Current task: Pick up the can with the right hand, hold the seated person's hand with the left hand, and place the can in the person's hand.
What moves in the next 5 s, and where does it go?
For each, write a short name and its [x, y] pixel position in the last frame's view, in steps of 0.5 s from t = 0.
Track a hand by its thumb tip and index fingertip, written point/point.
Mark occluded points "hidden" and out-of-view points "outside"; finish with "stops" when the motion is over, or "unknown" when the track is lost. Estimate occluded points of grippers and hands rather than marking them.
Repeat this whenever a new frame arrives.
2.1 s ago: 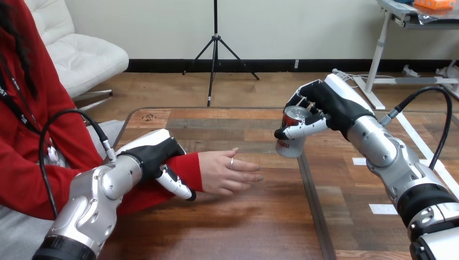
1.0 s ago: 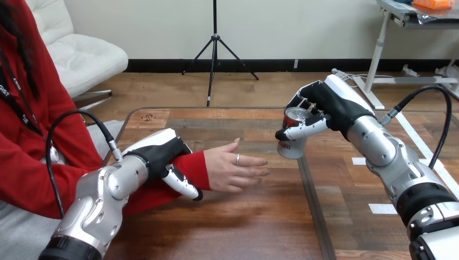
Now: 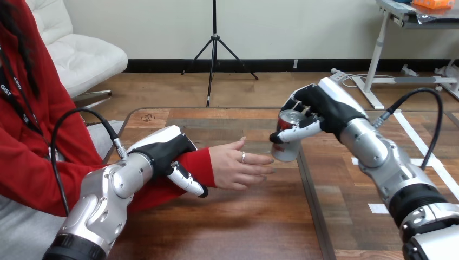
red and silver can: [288, 136] [279, 139] [272, 141] [268, 142] stops
left robot hand: [206, 194]/[199, 159] [208, 195]/[201, 159] [210, 193]/[202, 157] [211, 191]/[203, 156] [211, 190]/[204, 156] [212, 190]/[205, 156] [212, 190]/[205, 156] [213, 189]/[206, 155] [214, 188]/[207, 154] [217, 188]/[209, 154] [218, 187]/[210, 153]
right robot hand: [271, 138]/[280, 117] [263, 143]/[272, 120] [254, 145]/[264, 121] [250, 146]/[260, 123] stops
human hand: [245, 138]/[274, 160] [247, 137]/[276, 159] [247, 135]/[278, 159] [247, 135]/[279, 160] [248, 138]/[278, 161] [249, 139]/[281, 163] [250, 141]/[281, 164] [251, 142]/[280, 164] [253, 146]/[280, 166] stops

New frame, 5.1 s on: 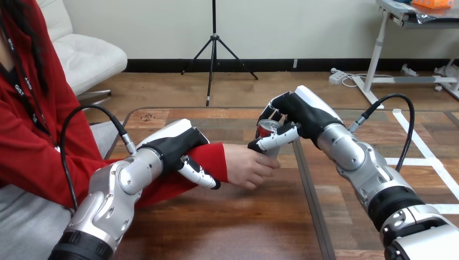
red and silver can: [267, 144] [266, 144] [265, 141] [265, 138] [266, 135] [267, 131] [269, 128] [271, 127] [251, 140] [219, 147] [179, 148]
left robot hand: [218, 187]/[210, 153] [218, 187]/[210, 153] [218, 186]/[210, 152] [217, 185]/[210, 151] [218, 184]/[210, 150] [219, 182]/[212, 148] [230, 177]/[219, 141] [249, 145]/[229, 110] [263, 98]/[235, 44] [261, 60]/[232, 13] [247, 27]/[223, 6]
right robot hand: [249, 147]/[257, 124] [248, 146]/[257, 124] [248, 143]/[256, 121] [246, 134]/[256, 117] [245, 118]/[257, 111] [244, 102]/[259, 105] [239, 75]/[252, 88] [229, 46]/[245, 61] [222, 14]/[233, 33] outside outside
human hand: [255, 145]/[280, 165] [254, 144]/[278, 164] [253, 141]/[277, 160] [252, 139]/[277, 157] [253, 137]/[278, 154] [254, 136]/[279, 151] [257, 135]/[283, 147] [257, 126]/[283, 144] [239, 135]/[256, 159] [207, 140]/[225, 162] [165, 144]/[191, 158]

